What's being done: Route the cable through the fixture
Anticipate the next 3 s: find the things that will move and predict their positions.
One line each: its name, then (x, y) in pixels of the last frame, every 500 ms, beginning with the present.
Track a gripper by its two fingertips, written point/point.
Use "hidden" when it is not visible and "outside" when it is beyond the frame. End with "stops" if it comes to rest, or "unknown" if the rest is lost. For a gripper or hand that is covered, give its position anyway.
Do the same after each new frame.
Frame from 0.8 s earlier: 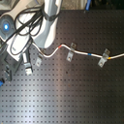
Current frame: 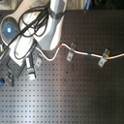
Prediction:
robot's right gripper: (36, 48)/(36, 47) (36, 49)/(37, 48) (36, 54)/(37, 53) (38, 55)/(39, 54) (36, 53)/(36, 52) (38, 53)/(38, 52) (36, 52)/(37, 51)

